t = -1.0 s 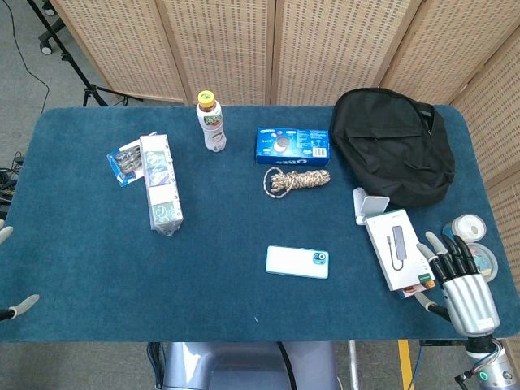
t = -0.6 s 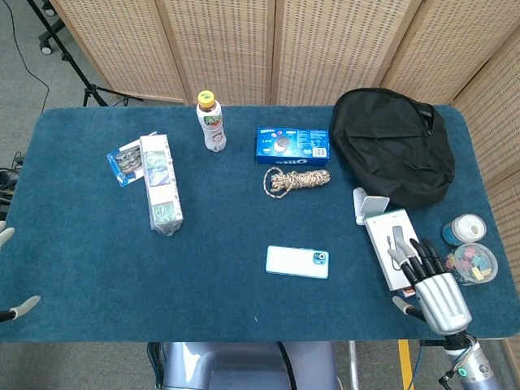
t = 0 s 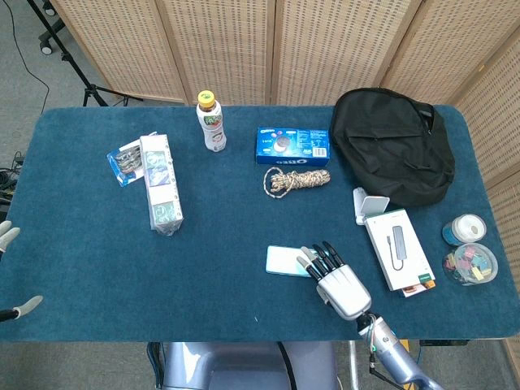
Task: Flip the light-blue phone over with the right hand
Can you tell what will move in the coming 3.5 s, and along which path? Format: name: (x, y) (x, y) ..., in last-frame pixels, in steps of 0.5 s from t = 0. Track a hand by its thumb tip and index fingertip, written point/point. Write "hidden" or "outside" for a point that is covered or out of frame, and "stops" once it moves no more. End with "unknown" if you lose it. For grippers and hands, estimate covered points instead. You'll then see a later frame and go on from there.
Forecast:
light-blue phone: (297, 262) (297, 262) (297, 262) (297, 262) (295, 254) (292, 242) (291, 233) (291, 231)
left robot hand: (41, 297)/(19, 229) (40, 297)/(17, 228) (40, 297)/(15, 228) (33, 294)/(6, 225) (36, 295)/(9, 226) (36, 295)/(10, 226) (35, 293)/(9, 225) (41, 292)/(21, 225)
right robot hand: (315, 285)/(298, 258) (307, 280)/(292, 253) (301, 278)/(285, 253) (299, 276)/(285, 256) (297, 266)/(285, 248) (295, 247)/(287, 232) (299, 227)/(289, 211) (327, 255)/(313, 212)

